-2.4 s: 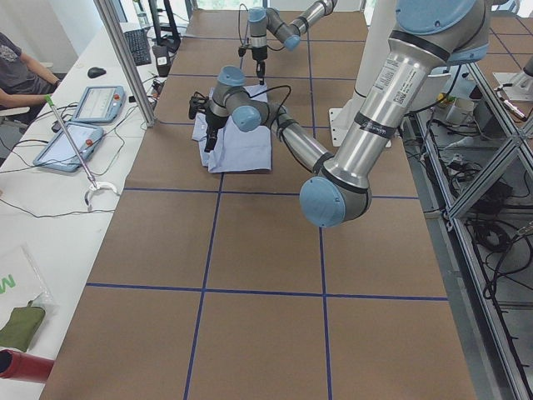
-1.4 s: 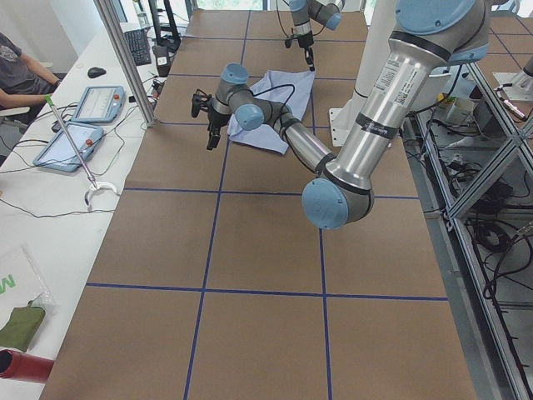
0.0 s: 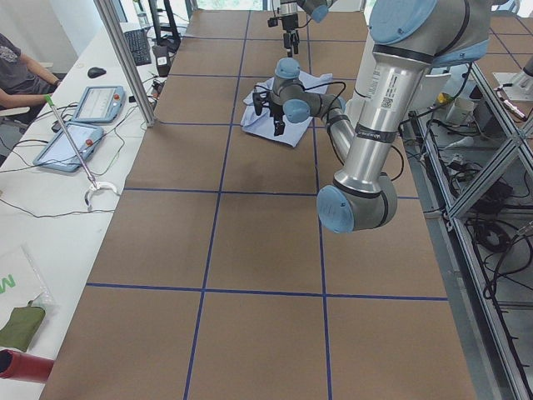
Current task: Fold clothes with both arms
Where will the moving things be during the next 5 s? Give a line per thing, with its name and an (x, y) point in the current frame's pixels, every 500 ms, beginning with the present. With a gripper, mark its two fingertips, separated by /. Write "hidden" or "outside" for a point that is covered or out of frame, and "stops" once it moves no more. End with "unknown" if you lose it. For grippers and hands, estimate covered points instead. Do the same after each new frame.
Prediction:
light blue shirt: (283, 107) (283, 107) (283, 107) (283, 107) (283, 107) (277, 109) (272, 111) (266, 113) (256, 115) (249, 117) (248, 118)
robot's left gripper: (274, 135)/(271, 118) (301, 139)/(295, 123) (299, 145)/(293, 131) (298, 148)/(292, 136) (295, 147)/(291, 139) (288, 142)/(288, 142) (260, 135)/(260, 134) (224, 127)/(224, 127) (202, 119)/(202, 119) (197, 118)/(197, 116) (198, 124)/(196, 112)
robot's right gripper: (291, 58)/(297, 55) (277, 51)/(282, 49) (274, 51)/(280, 50) (274, 51)/(279, 50) (273, 50)/(279, 49) (272, 50)/(278, 49) (272, 49)/(277, 48) (271, 49)/(277, 48) (271, 49)/(276, 48) (269, 49)/(275, 48) (263, 57)/(268, 55)

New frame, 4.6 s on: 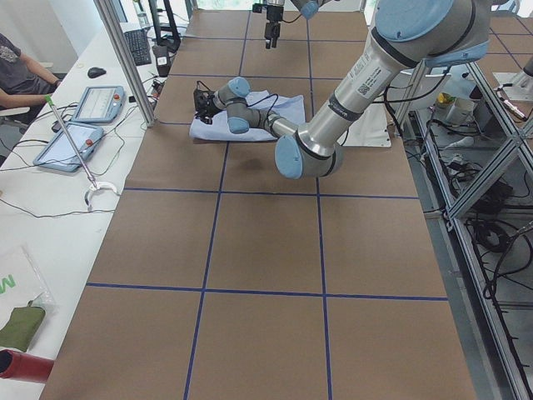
robot's left gripper: (197, 118)/(197, 116) (201, 128)/(199, 112) (216, 134)/(214, 116) (220, 136)/(218, 117) (221, 135)/(219, 116) (221, 134)/(219, 115) (222, 132)/(220, 113) (222, 130)/(220, 111) (222, 129)/(220, 110) (224, 126)/(222, 107) (224, 124)/(223, 104)
robot's right gripper: (268, 50)/(273, 48) (263, 60)/(267, 57) (259, 76)/(261, 70) (255, 100)/(254, 89) (260, 111)/(258, 98) (262, 110)/(260, 97) (262, 97)/(259, 84) (262, 88)/(259, 75) (260, 82)/(257, 71) (253, 94)/(249, 83) (245, 102)/(241, 91)

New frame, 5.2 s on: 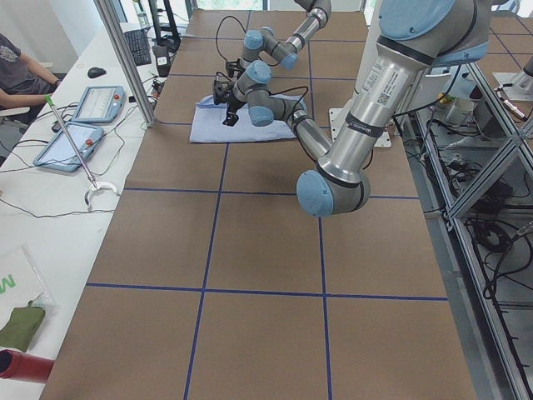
robot's left gripper: (224, 123)/(223, 104) (224, 122)/(223, 103) (224, 121)/(223, 102) (224, 121)/(223, 101) (247, 118)/(245, 100) (282, 121)/(277, 103) (303, 128)/(296, 112) (308, 136)/(302, 122) (308, 135)/(303, 123) stops
robot's right gripper: (243, 102)/(239, 91) (239, 99)/(234, 88) (233, 93)/(229, 81) (230, 87)/(225, 76) (238, 82)/(233, 73) (254, 72)/(253, 65) (261, 70)/(260, 64) stops

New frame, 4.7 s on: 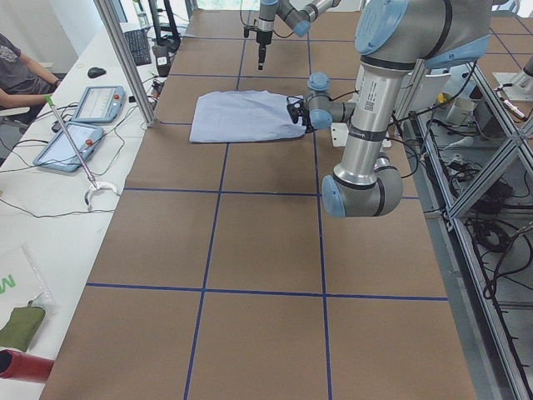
robot's right gripper: (260, 70)/(260, 64) (260, 70)/(260, 64) (260, 70)/(260, 64) (262, 72)/(262, 65) (275, 81)/(279, 75) (293, 92)/(299, 86) (301, 102)/(308, 94) (297, 105)/(305, 96) (294, 104)/(302, 96) (296, 107)/(305, 98) (298, 108)/(306, 99)

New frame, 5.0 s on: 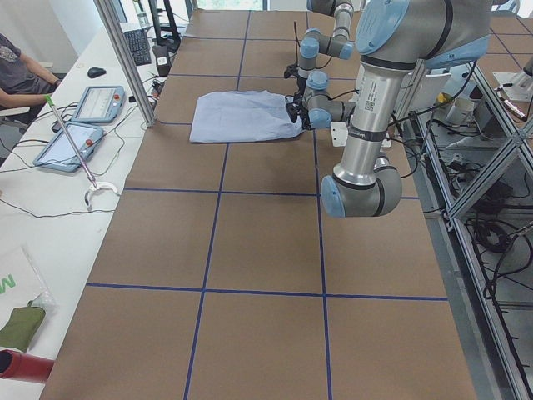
light blue shirt: (247, 117) (247, 117) (247, 117) (247, 117) (248, 116) (248, 116) (248, 116) (254, 116) (261, 116) (268, 116) (278, 115)
robot's left gripper: (304, 129)/(303, 128) (304, 129)/(303, 128) (304, 129)/(304, 129) (304, 129)/(303, 129) (304, 129)/(303, 129) (304, 130)/(304, 129) (304, 130)/(304, 129) (303, 128)/(303, 128) (314, 121)/(314, 121) (326, 116)/(326, 115) (335, 104)/(335, 104)
robot's right gripper: (298, 108)/(306, 99) (298, 108)/(306, 99) (298, 108)/(305, 100) (299, 108)/(306, 99) (300, 108)/(307, 100) (301, 108)/(306, 102) (303, 105)/(304, 105) (304, 103)/(304, 103) (309, 95)/(309, 95) (317, 83)/(317, 83) (325, 77)/(325, 77)

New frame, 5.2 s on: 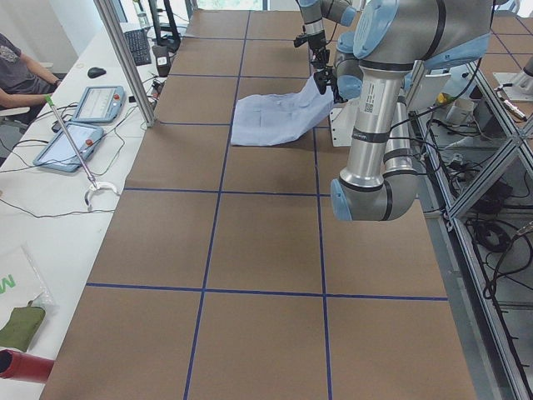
light blue shirt: (281, 115) (277, 115) (272, 117) (267, 119) (262, 120) (258, 122) (255, 122) (252, 122) stops
robot's left gripper: (335, 102)/(335, 102) (324, 100)/(324, 100) (296, 101)/(296, 101) (276, 111)/(276, 111) (263, 115)/(262, 115) (251, 117)/(251, 116) (242, 119)/(242, 119) (238, 121)/(236, 114) (237, 130)/(232, 112) (238, 138)/(236, 119) (224, 162)/(228, 142)
robot's right gripper: (324, 77)/(324, 77) (305, 75)/(305, 75) (276, 74)/(276, 74) (261, 84)/(261, 83) (252, 92)/(252, 92) (248, 97)/(248, 96) (242, 97)/(242, 97) (235, 97)/(241, 93) (233, 95)/(243, 88) (232, 71)/(238, 64) (235, 45)/(237, 37)

